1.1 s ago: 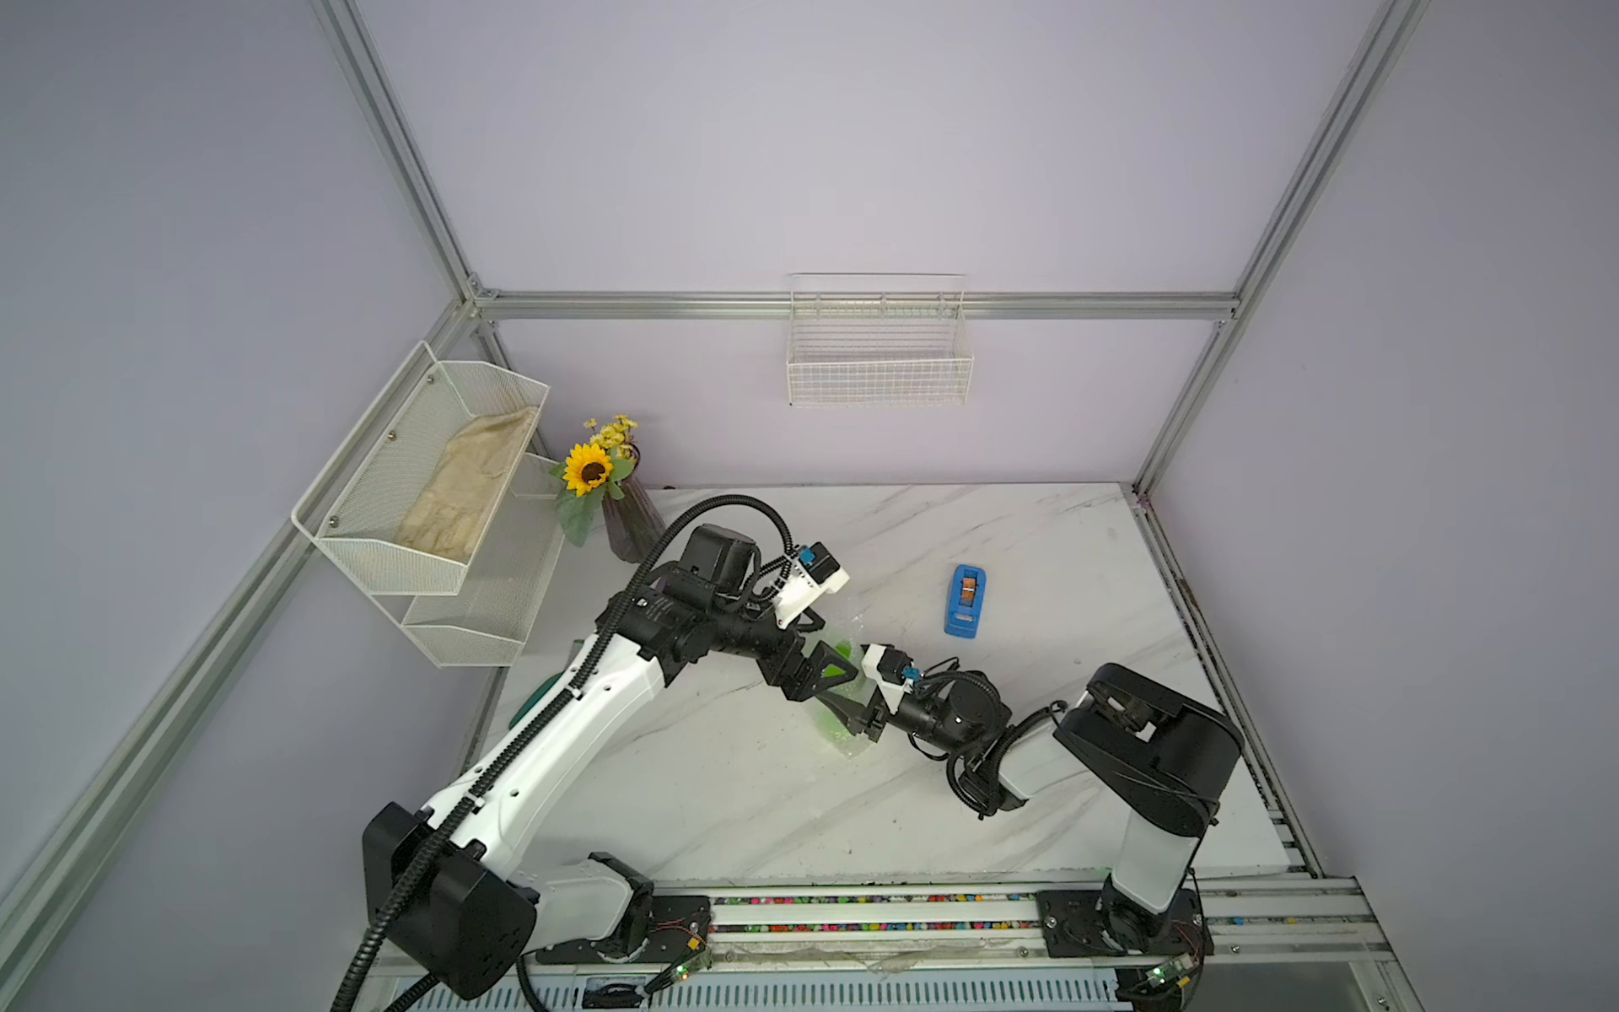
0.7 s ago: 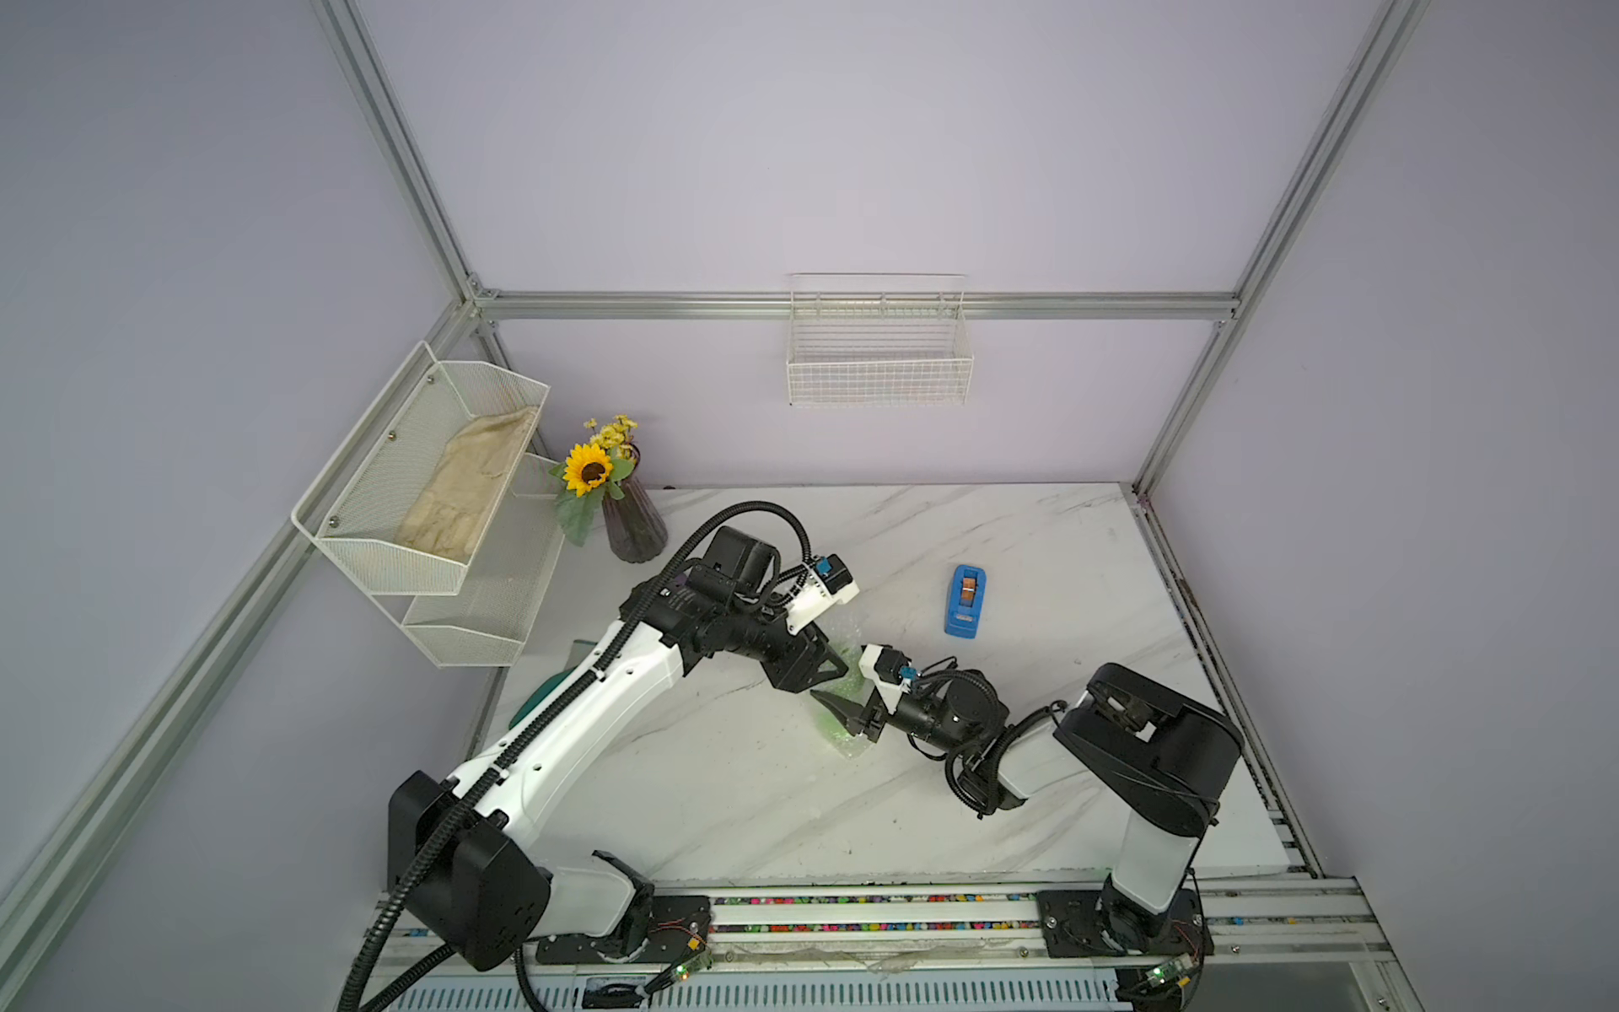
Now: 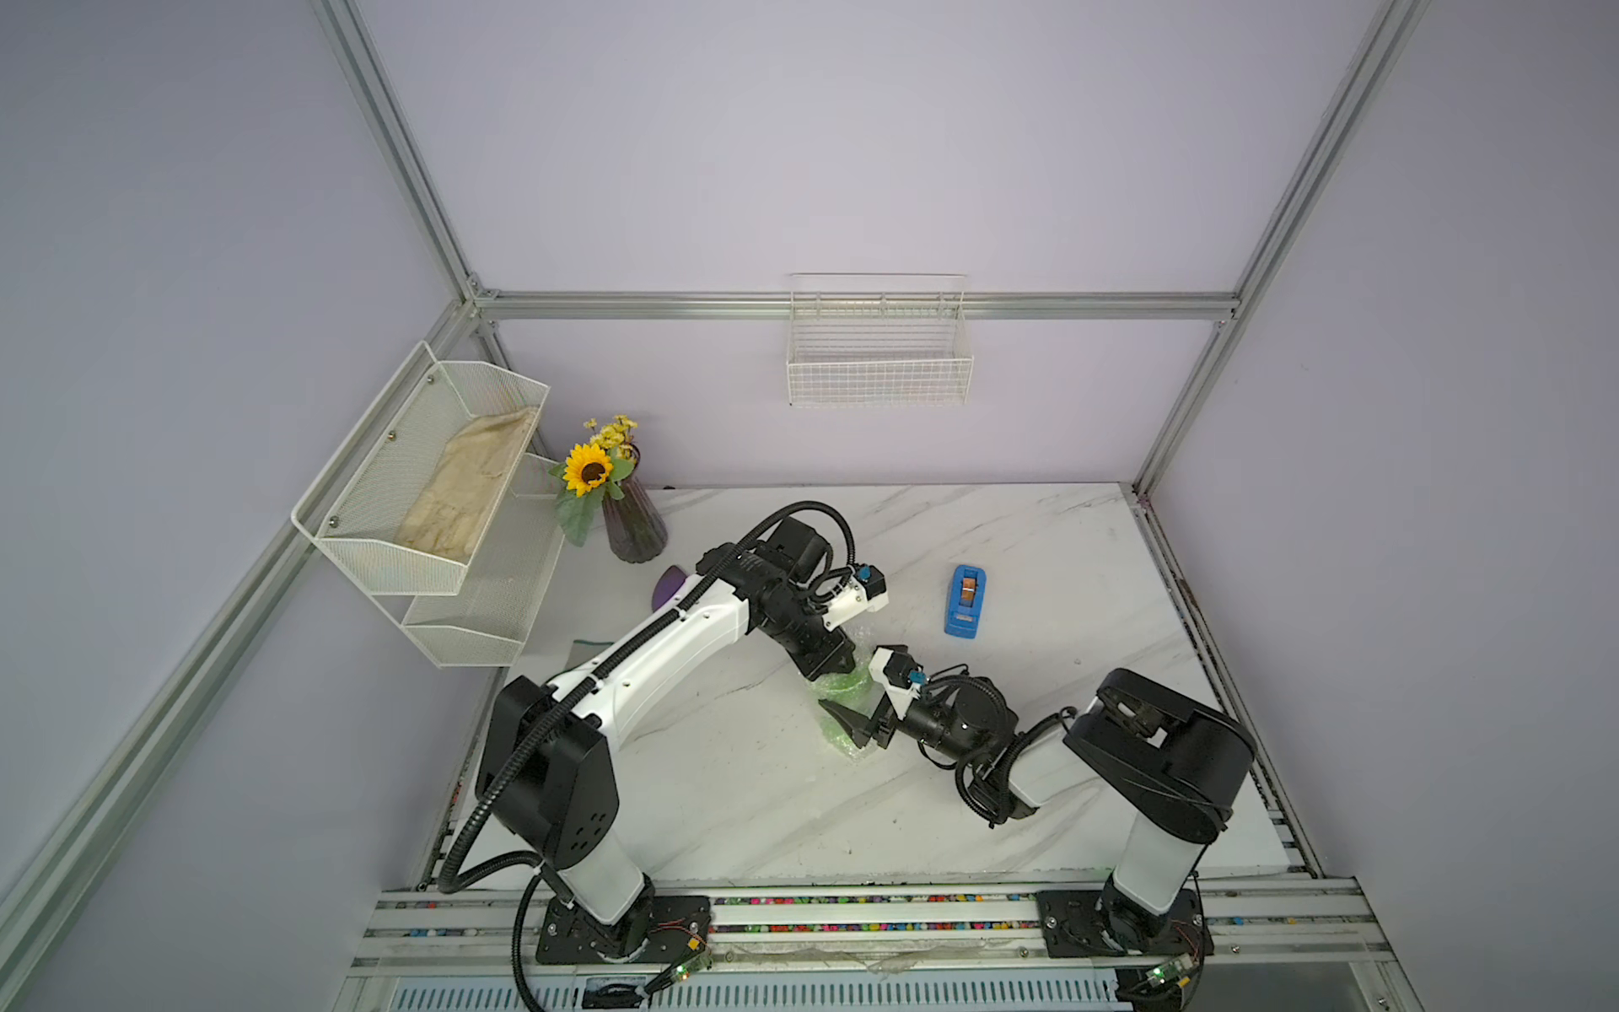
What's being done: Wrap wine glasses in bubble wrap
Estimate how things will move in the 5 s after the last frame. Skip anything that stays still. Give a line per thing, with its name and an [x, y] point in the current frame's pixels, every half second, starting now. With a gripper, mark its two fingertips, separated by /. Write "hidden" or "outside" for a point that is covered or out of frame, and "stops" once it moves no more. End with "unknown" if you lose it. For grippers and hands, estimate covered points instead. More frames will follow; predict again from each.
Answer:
robot's left gripper: [850, 665]/[851, 667] [867, 675]/[868, 677] [857, 680]/[863, 689] [844, 663]/[858, 684] [838, 653]/[856, 682] [838, 641]/[858, 674] [845, 650]/[851, 660] [797, 562]/[828, 592] [613, 621]/[681, 621] [603, 641]/[667, 633] [616, 631]/[679, 627]
robot's right gripper: [820, 703]/[850, 650] [893, 682]/[937, 630] [925, 676]/[978, 630] [921, 671]/[974, 625] [919, 668]/[972, 622] [907, 663]/[958, 616] [905, 664]/[956, 617] [897, 645]/[951, 604] [984, 566]/[1049, 560] [1022, 598]/[1080, 603] [1022, 588]/[1080, 592]

